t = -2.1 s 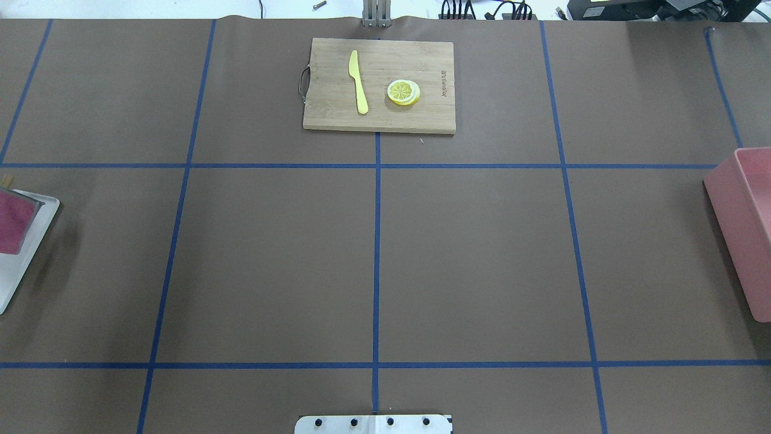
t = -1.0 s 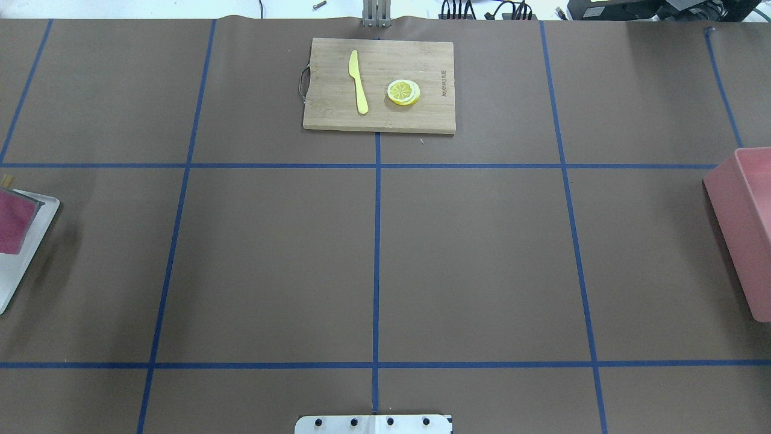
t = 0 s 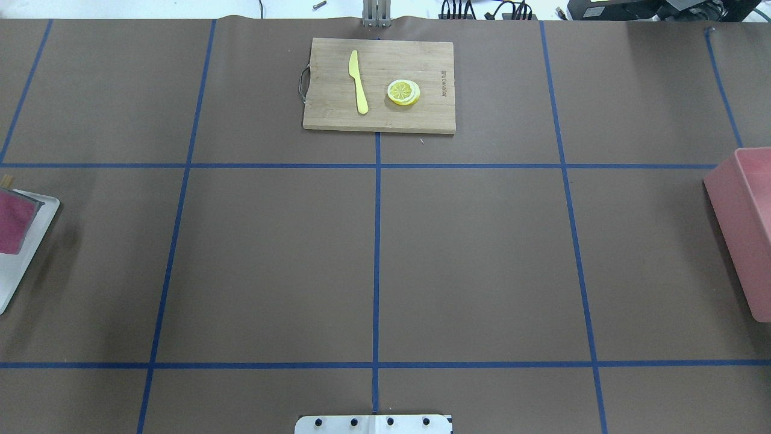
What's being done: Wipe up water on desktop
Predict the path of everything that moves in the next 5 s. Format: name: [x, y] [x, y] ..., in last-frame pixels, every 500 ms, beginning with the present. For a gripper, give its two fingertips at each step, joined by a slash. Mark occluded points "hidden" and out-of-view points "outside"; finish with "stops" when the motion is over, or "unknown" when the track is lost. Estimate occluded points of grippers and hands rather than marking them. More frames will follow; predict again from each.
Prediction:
pink cloth: [11, 221] [11, 221] [11, 221] [11, 221] [11, 221] [11, 221] [11, 221] [11, 220] [11, 220] [13, 222] [8, 196]

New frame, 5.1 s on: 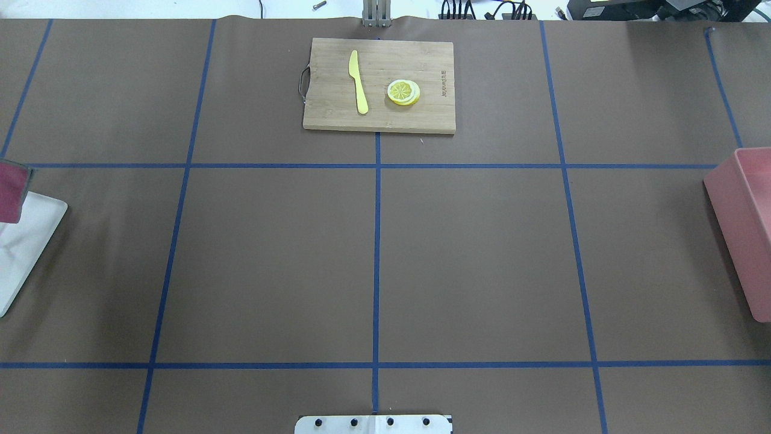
pink cloth: [7, 190] [25, 144] [50, 103] [143, 102] [228, 118] [304, 138] [356, 153] [371, 159] stops
robot's left gripper: outside outside [8, 66]/[10, 65] [113, 71]/[115, 70] [214, 86]/[216, 85] [295, 110]/[297, 109] [346, 123]/[347, 121] [356, 124]/[357, 122] stops
robot's right gripper: outside outside [761, 131]/outside [663, 131]/[694, 97] [533, 143]/[561, 105] [448, 165]/[479, 125] [409, 191]/[441, 150] [388, 213]/[421, 171] [383, 213]/[412, 177] [388, 199]/[405, 178] [389, 197]/[406, 176]

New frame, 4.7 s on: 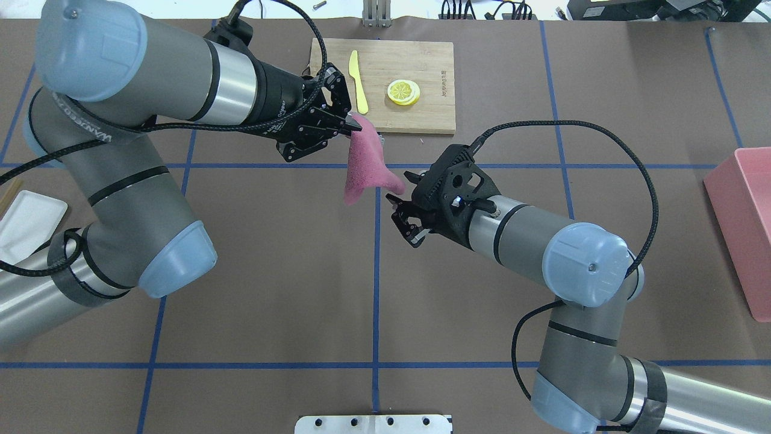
pink cloth: [369, 164] [371, 165] [374, 166] [377, 168] [379, 171] [420, 196] [434, 183] [447, 169] [468, 162] [489, 154] [527, 170]
robot's left gripper: [355, 130]/[356, 128] [356, 130]/[358, 128] [360, 135]/[362, 133] [362, 137]/[363, 136] [360, 139]/[361, 137] [329, 151]/[352, 127] [252, 137]/[293, 109] [141, 103]/[189, 102] outside/[19, 98] outside outside
robot's right gripper: [388, 198]/[405, 177] [389, 197]/[406, 176] [391, 193]/[406, 175] [399, 183]/[400, 181] [403, 179]/[404, 178] [407, 167]/[408, 165] [423, 142]/[425, 141] [456, 114]/[457, 113] [480, 102]/[482, 101] [509, 108]/[511, 107] [574, 140]/[575, 139]

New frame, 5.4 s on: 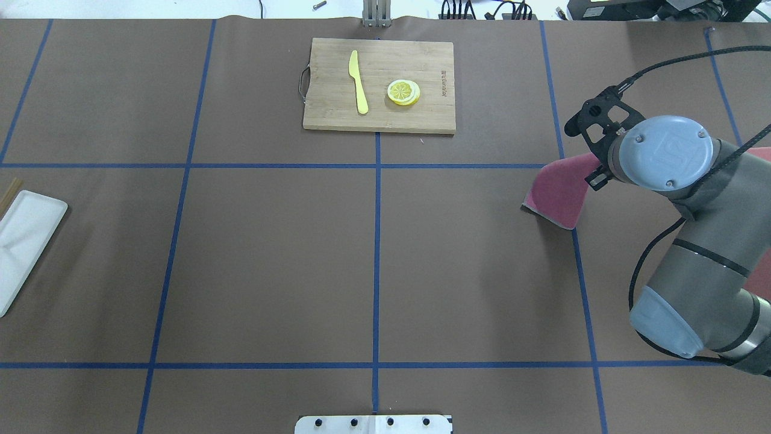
pink cloth: [561, 190] [553, 198] hidden [404, 219] [392, 229] [450, 247] [518, 244] [557, 240] [503, 241] [421, 237] [376, 236]
robot's right gripper: [612, 162]/[613, 161] [577, 168]/[579, 167] [499, 193]/[501, 192] [404, 224]/[405, 224] [405, 240]/[407, 239] [509, 243]/[511, 242] [620, 225]/[621, 224] [631, 222]/[633, 221] [510, 240]/[512, 240] [405, 241]/[406, 241] [364, 236]/[366, 236]

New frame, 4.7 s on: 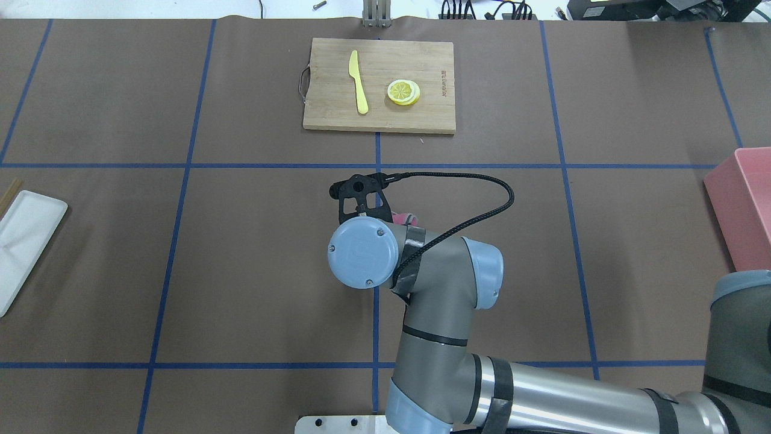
pink cloth: [393, 236] [366, 235] [439, 255] [531, 256] [587, 253] [539, 257] [439, 256] [387, 262] [384, 243] [469, 198] [585, 159]
robot's right gripper: [378, 238]/[380, 238] [387, 242]/[389, 242] [499, 254]/[501, 253] [621, 242]/[623, 241] [659, 230]/[661, 229] [540, 245]/[542, 244] [423, 254]/[425, 254] [358, 246]/[360, 245] [391, 223]/[393, 222] [505, 176]/[507, 175] [613, 138]/[615, 137]

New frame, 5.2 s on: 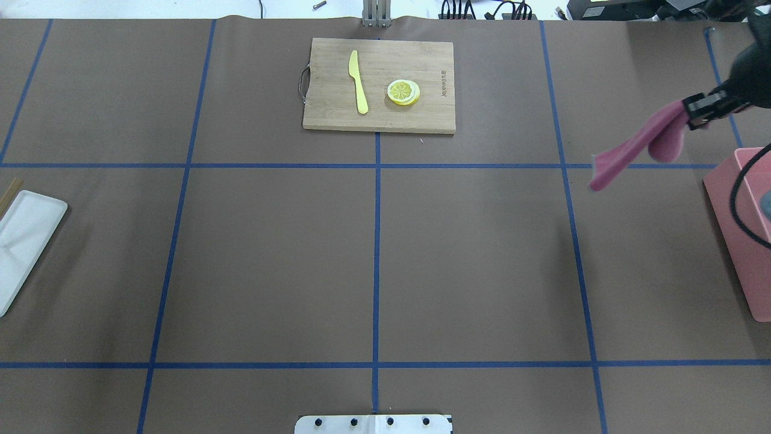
robot's right gripper: [686, 127]/[688, 126] outside outside outside outside outside outside outside outside outside outside

